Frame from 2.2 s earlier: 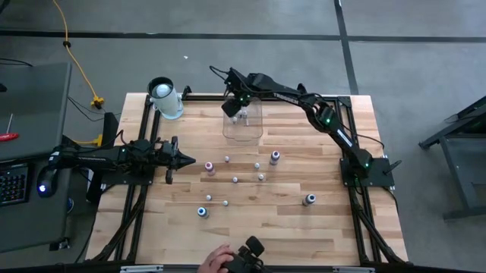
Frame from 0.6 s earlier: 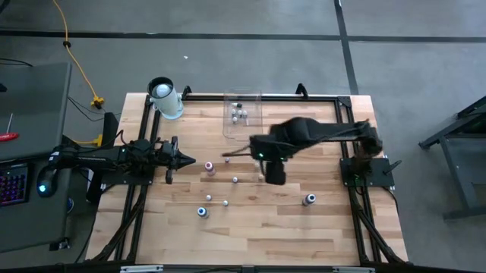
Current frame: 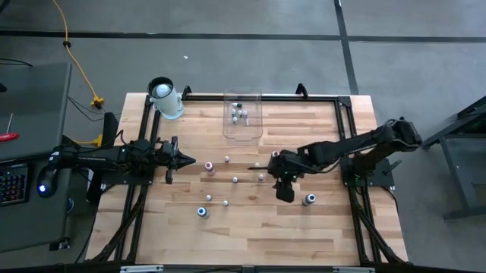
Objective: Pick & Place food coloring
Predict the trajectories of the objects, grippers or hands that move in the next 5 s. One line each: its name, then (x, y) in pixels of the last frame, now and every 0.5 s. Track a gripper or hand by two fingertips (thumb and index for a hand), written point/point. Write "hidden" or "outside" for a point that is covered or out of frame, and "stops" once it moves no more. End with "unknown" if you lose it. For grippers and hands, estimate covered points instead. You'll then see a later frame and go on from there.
robot's right gripper: (272, 187)/(273, 179) (264, 179)/(263, 170) (264, 179)/(263, 170) (263, 179)/(261, 170) (263, 180)/(261, 173) stops

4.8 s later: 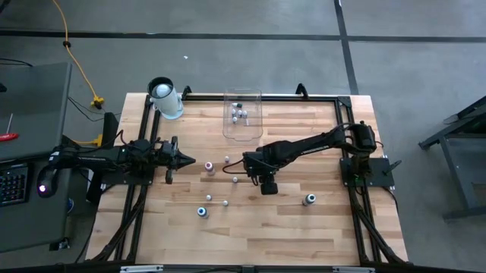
human hand: outside outside outside outside outside outside outside (247, 271)/(254, 260) (252, 260)/(254, 240) (251, 247)/(251, 234) (248, 247)/(249, 236)
robot's right gripper: (261, 180)/(260, 175) (261, 179)/(261, 176) (261, 179)/(261, 177) (260, 178)/(259, 177) (255, 165)/(255, 163) (244, 131)/(245, 130) (235, 108)/(236, 107) (241, 93)/(242, 92) (247, 96)/(248, 96) (252, 104)/(253, 104) (252, 109)/(253, 108)

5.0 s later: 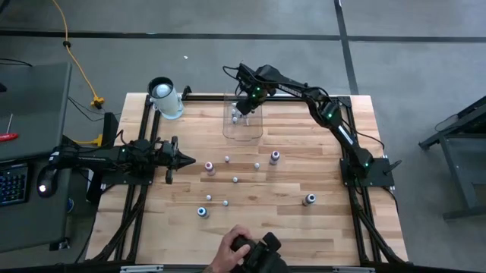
small white-capped food coloring bottle: hidden (248, 128) (255, 133) (257, 134) hidden (257, 134) (257, 134) (257, 134) (257, 134) hidden hidden
human hand: (248, 247)/(249, 236) (248, 249)/(247, 237) (250, 268)/(258, 256) outside outside outside outside outside outside outside outside
robot's right gripper: (252, 109)/(253, 108) (252, 110)/(253, 109) (246, 103)/(247, 102) (249, 123)/(249, 115) (257, 167)/(253, 157) (256, 177)/(255, 167) (256, 173)/(261, 166) (250, 170)/(257, 166) (256, 167)/(263, 163) (260, 159)/(267, 153) (272, 153)/(278, 147)

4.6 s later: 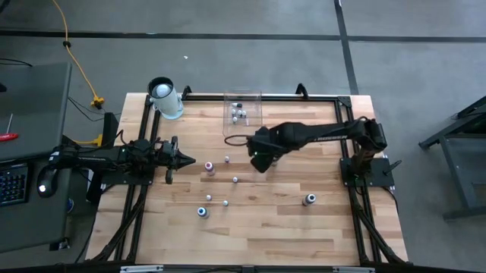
robot's right gripper: (266, 155)/(273, 148) (274, 154)/(280, 147) (272, 160)/(281, 150) (271, 159)/(281, 150) (272, 162)/(282, 154) (272, 158)/(281, 150) (271, 159)/(281, 152) (273, 159)/(279, 154) (274, 158)/(278, 154) (274, 154)/(278, 151) (262, 127)/(266, 124)

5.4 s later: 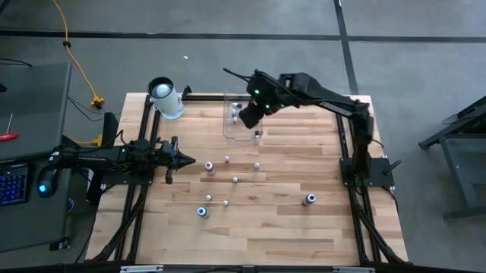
human hand: outside (248, 271)/(257, 265) (249, 267)/(255, 256) (250, 261)/(253, 245) (252, 259)/(253, 239) (255, 262)/(256, 242) (258, 266)/(259, 244) outside outside outside outside
robot's right gripper: (251, 112)/(255, 108) (246, 101)/(251, 98) (252, 95)/(256, 93) (253, 101)/(257, 99) (253, 104)/(257, 102) (253, 104)/(258, 101) (251, 100)/(258, 96) (257, 91)/(263, 85) (269, 119)/(273, 110) (273, 159)/(275, 149) (258, 176)/(261, 168)

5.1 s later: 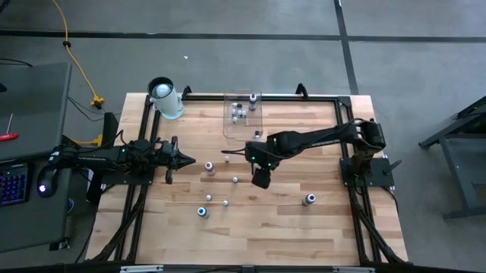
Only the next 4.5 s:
robot's right gripper: (258, 176)/(261, 167) (258, 170)/(260, 161) (256, 167)/(259, 159) stops

